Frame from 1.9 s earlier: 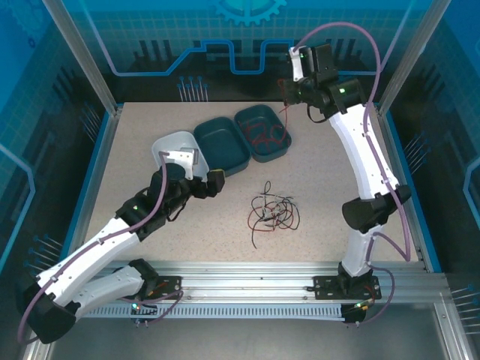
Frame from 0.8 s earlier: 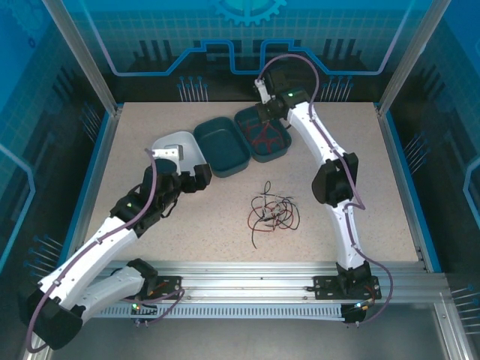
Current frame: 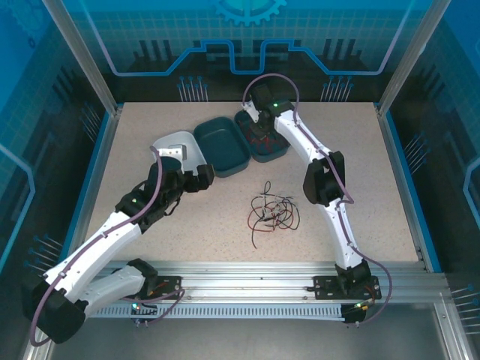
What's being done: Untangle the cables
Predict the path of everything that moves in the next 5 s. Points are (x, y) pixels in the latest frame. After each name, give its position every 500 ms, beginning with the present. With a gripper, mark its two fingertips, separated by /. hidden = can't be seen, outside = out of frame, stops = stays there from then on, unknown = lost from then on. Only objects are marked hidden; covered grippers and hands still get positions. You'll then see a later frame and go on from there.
robot's left gripper: (181, 170)/(208, 168) (181, 170)/(208, 167) (180, 169)/(207, 166) (177, 168)/(204, 165) (173, 167)/(200, 163) (175, 171)/(201, 165) (159, 189)/(183, 178) (147, 194)/(171, 180) (151, 193)/(174, 179) (154, 194)/(177, 181) (156, 192)/(179, 179)
robot's right gripper: (261, 131)/(261, 130) (264, 137)/(266, 135) (262, 130)/(275, 123) (264, 138)/(289, 127) (285, 160)/(314, 154) (295, 197)/(317, 195) (257, 217)/(270, 211) (235, 230)/(243, 226) (243, 222)/(253, 219) (245, 221)/(256, 219) (246, 220)/(247, 220)

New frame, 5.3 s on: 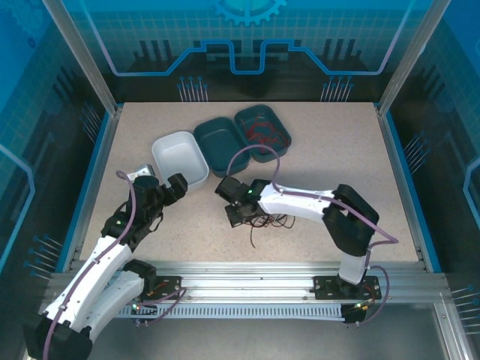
red cable: (267, 216) (253, 206) (248, 194) (252, 190) (257, 187) (263, 181) (276, 167) (287, 157) (294, 154) (300, 151) (300, 153)
white cable: (269, 209) (257, 207) (249, 204) (252, 202) (257, 202) (259, 204) (265, 204) (268, 204) stops
white cable: (271, 211) (258, 210) (251, 208) (252, 205) (257, 205) (259, 208) (263, 209) stops
black cable: (264, 214) (245, 211) (233, 211) (233, 210) (235, 211) (237, 212) (240, 213) stops
black cable: (275, 209) (262, 209) (253, 208) (254, 205) (259, 205) (261, 205) (266, 205) stops
robot's left gripper: (157, 191)/(179, 179) (166, 185)/(188, 176) (205, 179)/(225, 180) (229, 191)/(247, 196) (241, 179)/(259, 183) (258, 182)/(268, 185) (264, 192)/(273, 195) (264, 196)/(272, 198) (264, 197)/(272, 199) (266, 198)/(272, 200) (263, 185)/(276, 191)
robot's right gripper: (239, 217)/(240, 216) (233, 195)/(234, 195) (241, 181)/(241, 181) (247, 173)/(247, 173) (253, 172)/(253, 172) (263, 169)/(264, 169) (284, 141)/(284, 140) (308, 112)/(309, 112) (325, 89)/(325, 89) (311, 93)/(312, 93) (304, 97)/(304, 97)

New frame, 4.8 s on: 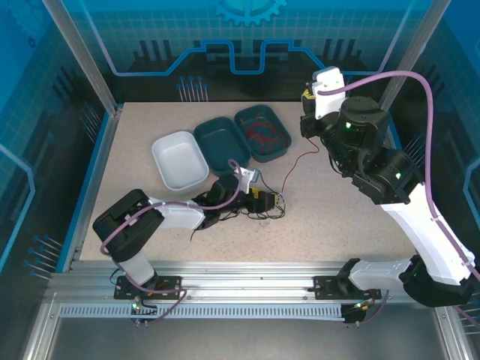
red cable: (301, 151) (298, 154) (291, 155) (290, 144) (288, 128) (270, 111) (269, 114) (265, 125) (262, 133) (262, 137) (262, 137)
robot's left gripper: (264, 193)/(276, 197) (258, 184)/(271, 191) (264, 194)/(275, 198) (262, 191)/(276, 197) (223, 168)/(248, 175) (195, 171)/(222, 175) (188, 171)/(216, 174) (192, 174)/(219, 177) (193, 175)/(220, 177) (194, 177)/(220, 178) (197, 180)/(222, 181)
robot's right gripper: (310, 92)/(310, 92) (300, 102)/(301, 102) (288, 109)/(289, 108) (289, 101)/(290, 100) (281, 70)/(282, 70) (260, 59)/(261, 59) (262, 71)/(263, 71) (265, 99)/(265, 99) (250, 123)/(250, 123) (252, 125)/(253, 125) (253, 133)/(257, 132)

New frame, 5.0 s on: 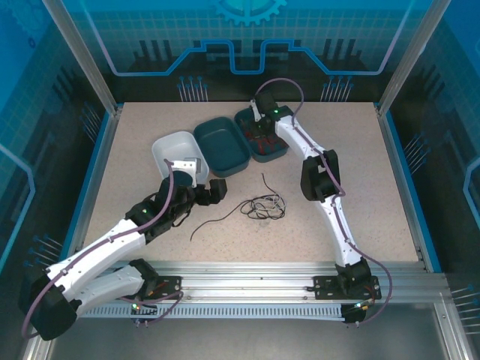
white cable: (269, 205) (269, 205) (269, 205) (269, 205) (269, 205) (269, 205) (269, 205) (270, 205) (270, 204) (274, 192) (279, 178)
white cable: (265, 209) (265, 209) (265, 209) (265, 209) (265, 209) (265, 209) (266, 210) (267, 210) (267, 210) (272, 206) (276, 204)
black cable: (241, 213) (241, 213) (241, 213) (241, 213) (241, 213) (241, 213) (243, 213) (244, 212) (243, 212) (247, 210) (251, 208)
black cable: (269, 205) (269, 205) (269, 205) (269, 205) (269, 205) (269, 205) (269, 205) (270, 205) (270, 205) (274, 203) (278, 203)
robot's left gripper: (197, 180)/(222, 181) (195, 174)/(221, 176) (205, 176)/(230, 179) (230, 195)/(248, 201) (239, 194)/(249, 198) (243, 199)/(252, 203) (249, 200)/(257, 203) (249, 201)/(257, 204) (248, 203)/(257, 205) stops
robot's right gripper: (253, 133)/(257, 132) (257, 115)/(269, 112) (273, 156)/(300, 153) (287, 191)/(312, 191) (287, 197)/(313, 199) (287, 200)/(307, 201) (271, 194)/(282, 193) (273, 194)/(283, 194) (279, 198)/(279, 198) (275, 161)/(276, 161) (288, 137)/(288, 137)

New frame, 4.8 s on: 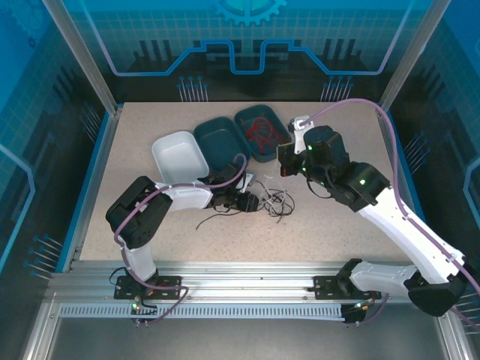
white cable: (276, 184) (283, 171) (289, 158) (296, 146) (297, 146) (309, 118) (274, 116) (238, 123) (230, 134) (230, 145) (229, 147)
robot's left gripper: (249, 204)/(256, 206) (248, 202)/(255, 203) (241, 184)/(256, 189) (249, 173)/(263, 182) (274, 186)/(282, 190) (268, 200)/(269, 201) (251, 186)/(264, 191) (185, 158)/(213, 165) (166, 149)/(198, 153) (170, 148)/(203, 152) (172, 151)/(203, 154)
robot's right gripper: (281, 149)/(281, 148) (292, 129)/(293, 129) (298, 125)/(299, 125) (309, 113)/(309, 112) (310, 114)/(311, 113) (329, 99)/(330, 98) (298, 95)/(298, 95) (237, 98)/(237, 98) (224, 110)/(225, 109) (224, 122)/(225, 122) (221, 132)/(234, 126)

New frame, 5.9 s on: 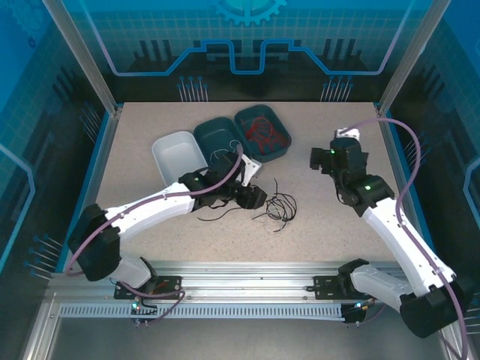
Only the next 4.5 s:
white cable: (276, 212) (276, 212) (276, 212) (276, 212) (277, 200) (277, 184) (278, 168) (281, 156) (277, 143) (269, 129)
black cable: (281, 207) (281, 207) (281, 207) (281, 207) (281, 207) (281, 207) (281, 207) (276, 210) (272, 211) (270, 212)
robot's left gripper: (251, 189)/(264, 197) (274, 202)/(279, 207) (278, 207)/(283, 214) (277, 210)/(281, 216) (281, 204)/(281, 204) (275, 181)/(275, 181) (271, 147)/(271, 147) (274, 130)/(275, 130) (273, 122)/(273, 122) (254, 96)/(254, 97)
robot's right gripper: (320, 151)/(351, 154) (334, 178)/(362, 188) (336, 184)/(363, 196) (336, 185)/(364, 197) (333, 187)/(360, 199) (303, 193)/(326, 199) (283, 205)/(304, 201) (278, 203)/(301, 200) (279, 205)/(296, 204) (279, 206)/(295, 206)

